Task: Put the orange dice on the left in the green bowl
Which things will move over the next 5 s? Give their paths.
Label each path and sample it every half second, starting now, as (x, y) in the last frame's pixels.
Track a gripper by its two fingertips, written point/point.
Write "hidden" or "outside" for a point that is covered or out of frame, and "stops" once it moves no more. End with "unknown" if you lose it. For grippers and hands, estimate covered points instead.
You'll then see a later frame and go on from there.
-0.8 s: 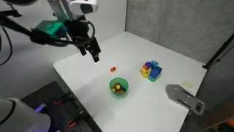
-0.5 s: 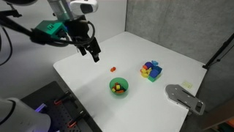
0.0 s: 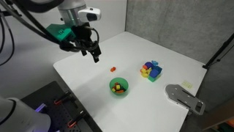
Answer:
orange die: (112, 70) (112, 70) (112, 70) (112, 70) (112, 70) (112, 70) (112, 70) (112, 70) (112, 70) (114, 67) (115, 65)
gripper: (96, 62)/(85, 56) (99, 61)/(89, 55) (103, 61)/(94, 55) (105, 64)/(97, 59) (107, 68)/(100, 63) (109, 70)/(102, 66) (112, 73)/(106, 69) (114, 73)/(107, 69) (113, 72)/(111, 70) (115, 68)/(113, 67) (116, 64)/(114, 63)

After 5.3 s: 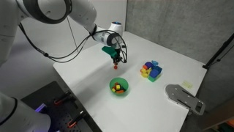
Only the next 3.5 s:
orange die: (116, 63) (116, 68) (117, 78) (118, 91) stops
gripper: (117, 65)/(115, 63) (117, 68)/(115, 67) (117, 79)/(115, 77) (119, 84)/(114, 79) (119, 77)/(112, 70) (116, 65)/(109, 59) (114, 49)/(105, 42) (107, 34)/(97, 30)

